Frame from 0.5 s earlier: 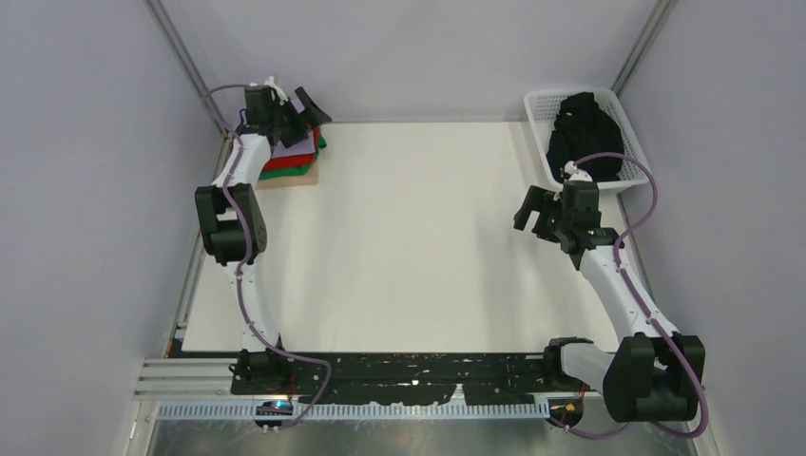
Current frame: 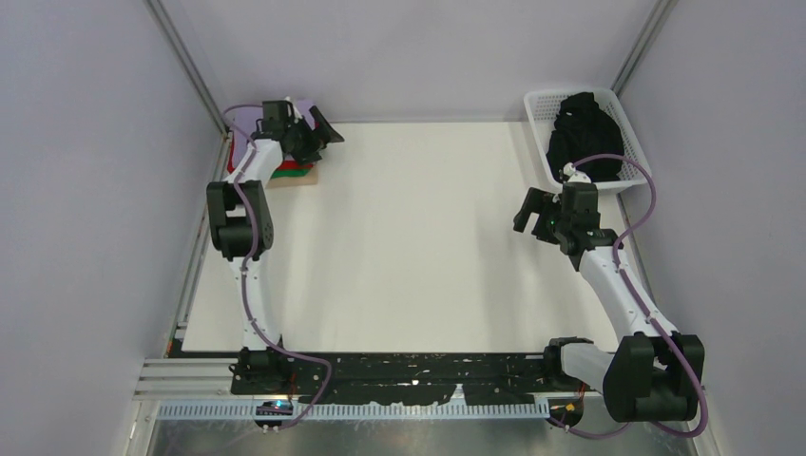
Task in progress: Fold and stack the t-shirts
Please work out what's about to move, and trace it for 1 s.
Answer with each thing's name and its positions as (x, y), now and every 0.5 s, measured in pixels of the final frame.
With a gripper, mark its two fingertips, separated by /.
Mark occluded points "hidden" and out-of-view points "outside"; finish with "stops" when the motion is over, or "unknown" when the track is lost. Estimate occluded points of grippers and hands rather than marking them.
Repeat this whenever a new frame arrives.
robot's left gripper: (322, 156)/(343, 138) (326, 162)/(355, 152) (297, 242)/(332, 235)
robot's right gripper: (515, 221)/(548, 231) (519, 216)/(553, 226) (527, 232)/(560, 245)

